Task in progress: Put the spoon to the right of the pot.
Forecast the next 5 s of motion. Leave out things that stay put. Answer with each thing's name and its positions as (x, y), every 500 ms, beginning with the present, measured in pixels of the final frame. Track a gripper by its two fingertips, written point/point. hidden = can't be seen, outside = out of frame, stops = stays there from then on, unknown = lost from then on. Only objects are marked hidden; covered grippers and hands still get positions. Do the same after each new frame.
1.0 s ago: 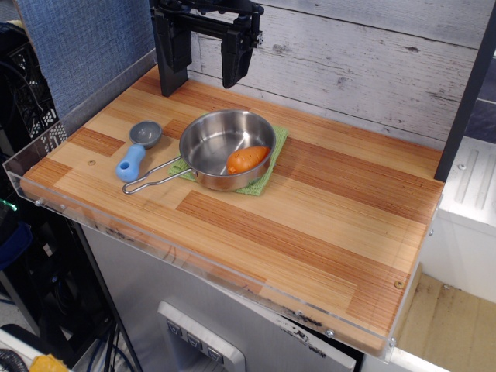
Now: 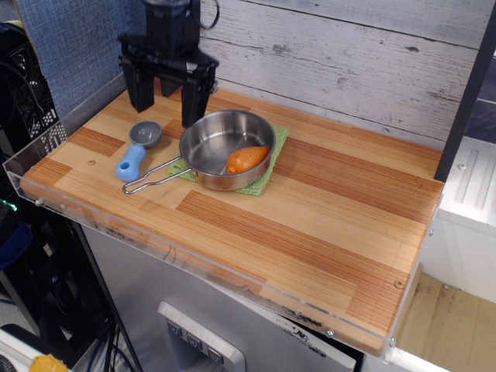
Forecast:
gray spoon with blue handle: (138, 150) (138, 150) (137, 150) (135, 150) (148, 157) (193, 108) (261, 115) (344, 192) (347, 209) (335, 213) (335, 216)
black robot gripper: (143, 110)/(189, 126) (115, 122)/(159, 137) (96, 153)/(136, 170) (108, 157)/(140, 170) (136, 164)/(156, 171) (183, 119)/(204, 127) (248, 127)/(270, 138) (323, 201)/(345, 216) (329, 220)/(357, 233) (314, 215)/(343, 231) (305, 187)/(347, 208)

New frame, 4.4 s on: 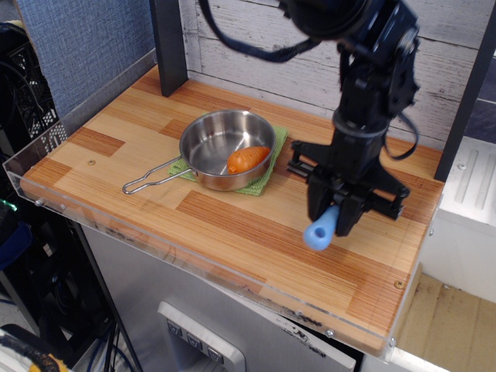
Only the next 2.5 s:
black robot gripper: (316, 221)/(342, 236) (307, 193)/(346, 212) (297, 165)/(350, 189) (287, 140)/(350, 167) (271, 129)/(336, 152) (256, 118)/(321, 136)

